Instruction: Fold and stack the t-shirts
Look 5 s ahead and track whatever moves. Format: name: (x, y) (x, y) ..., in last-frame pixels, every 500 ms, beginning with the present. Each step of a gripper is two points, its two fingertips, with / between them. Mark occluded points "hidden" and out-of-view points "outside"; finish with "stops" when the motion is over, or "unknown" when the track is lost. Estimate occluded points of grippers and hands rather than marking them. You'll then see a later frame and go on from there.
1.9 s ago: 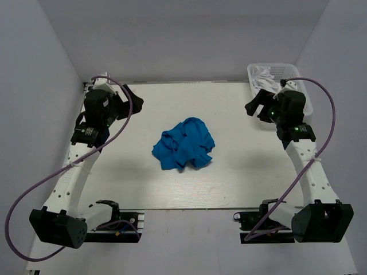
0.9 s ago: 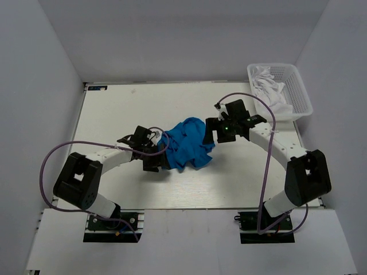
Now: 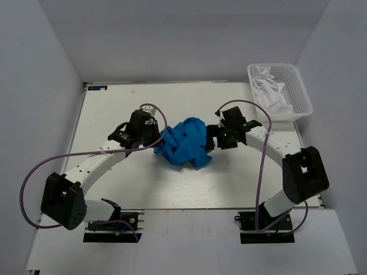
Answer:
blue t-shirt: (185, 143) (185, 143) (186, 138) (193, 115) (197, 101) (193, 116) (190, 133) (189, 135) (191, 133) stops
robot's left gripper: (164, 142)/(164, 142) (161, 143)/(161, 143) (152, 125)/(152, 125) (117, 89)/(117, 89) (88, 86)/(88, 86) (75, 86)/(75, 86) (129, 103)/(129, 103) (134, 109)/(134, 109) (126, 108)/(142, 102) (152, 134)/(169, 131) (182, 162)/(199, 168)
robot's right gripper: (206, 149)/(221, 148) (209, 143)/(214, 142) (220, 119)/(220, 119) (268, 75)/(268, 75) (312, 66)/(312, 66) (317, 71)/(317, 71) (258, 103)/(258, 103) (242, 99)/(242, 99) (224, 96)/(240, 94) (221, 116)/(236, 115) (238, 124)/(255, 128)

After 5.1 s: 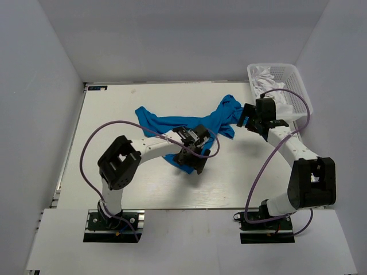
blue t-shirt: (191, 133) (190, 130) (190, 124) (188, 123) (188, 124) (186, 116) (189, 84) (184, 108) (180, 125) (181, 129) (182, 131)
robot's left gripper: (182, 166)/(199, 172) (185, 167)/(185, 167) (146, 134)/(146, 134) (135, 128)/(135, 128) (134, 129)/(134, 129) (134, 122)/(134, 122) (112, 77)/(112, 77) (77, 69)/(77, 69) (107, 88)/(107, 88) (128, 105)/(128, 105) (126, 98)/(138, 92)
robot's right gripper: (240, 123)/(257, 128) (240, 123)/(257, 128) (232, 110)/(248, 114) (215, 94)/(231, 96) (212, 102)/(218, 101) (221, 87)/(221, 87) (256, 51)/(256, 51) (288, 69)/(288, 69) (256, 97)/(256, 97) (235, 109)/(235, 109) (218, 91)/(231, 92)

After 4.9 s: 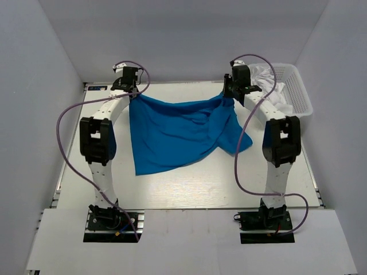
blue t-shirt: (182, 131) (182, 131) (182, 131) (182, 131) (182, 131) (182, 131) (182, 131) (182, 131) (194, 117) (197, 107) (198, 119)
robot's left gripper: (130, 96)/(132, 95) (122, 104)/(138, 97) (126, 168)/(142, 159) (133, 181)/(148, 172) (134, 172)/(147, 164) (139, 174)/(141, 172) (142, 171)/(142, 171) (141, 170)/(141, 170) (131, 119)/(131, 119) (100, 72)/(100, 72) (54, 65)/(54, 65)
robot's right gripper: (223, 92)/(227, 92) (217, 90)/(233, 91) (227, 125)/(243, 129) (236, 127)/(253, 133) (238, 127)/(254, 134) (239, 128)/(255, 135) (238, 139)/(253, 145) (246, 141)/(246, 141) (259, 111)/(259, 111) (305, 67)/(305, 67) outside

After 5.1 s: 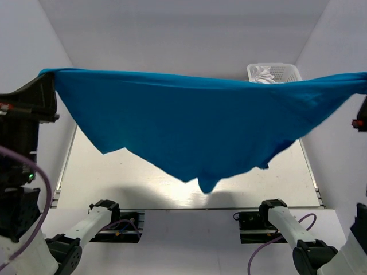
blue t-shirt: (198, 121) (201, 157) (191, 154) (193, 144) (192, 141) (188, 137) (185, 136) stops
robot's left gripper: (49, 67)/(49, 67) (51, 87)/(51, 87) (100, 100)/(100, 100) (118, 104)/(118, 104) (124, 95)/(124, 95) (128, 89)/(128, 89) (128, 93)/(128, 93) (119, 91)/(131, 81) (122, 98)/(136, 89) (134, 128)/(148, 120) (134, 129)/(149, 122)
robot's right gripper: outside outside (301, 88)/(301, 88) (273, 86)/(273, 86) (261, 79)/(261, 79) (251, 72)/(251, 72) (236, 75)/(236, 75) (219, 72)/(233, 72) (218, 67)/(233, 66) (210, 97)/(223, 100) (208, 96)/(220, 99)

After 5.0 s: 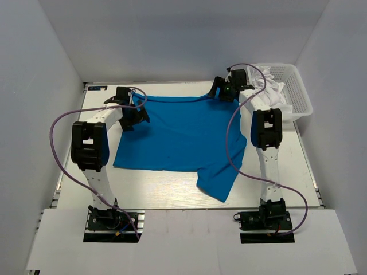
robot's left gripper: (134, 129)/(149, 122) (135, 133)/(149, 126) (135, 135)/(149, 128) (132, 137)/(146, 130) (128, 145)/(143, 137) (127, 133)/(142, 125) (121, 145)/(136, 134) (120, 153)/(135, 141) (118, 168)/(132, 154) (117, 173)/(130, 159) (117, 183)/(125, 172)
robot's right gripper: (208, 96)/(220, 99) (201, 82)/(210, 87) (196, 73)/(205, 78) (208, 78)/(220, 83) (208, 93)/(221, 98) (207, 89)/(221, 91) (219, 110)/(235, 112) (220, 155)/(234, 161) (224, 157)/(239, 164) (227, 158)/(243, 162) (221, 184)/(239, 183)

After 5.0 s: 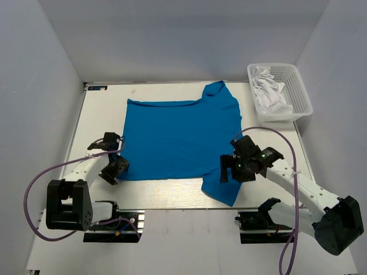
blue t-shirt: (187, 142) (187, 142) (187, 142) (186, 140) (186, 134) (185, 127) (184, 124) stops
robot's left gripper: (116, 183)/(125, 172) (123, 175)/(123, 175) (123, 174)/(123, 174) (122, 169)/(122, 169) (123, 152)/(123, 152) (127, 132)/(127, 132) (125, 126)/(125, 126) (126, 126)/(127, 125) (118, 124)/(128, 111) (121, 125)/(133, 112) (128, 134)/(140, 122)
robot's right gripper: (220, 182)/(238, 181) (222, 202)/(239, 201) (227, 201)/(227, 201) (224, 186)/(224, 186) (228, 151)/(228, 151) (234, 127)/(234, 127) (234, 119)/(234, 119) (231, 110)/(231, 110) (226, 105)/(241, 109) (214, 120)/(228, 123) (205, 128)/(218, 132)

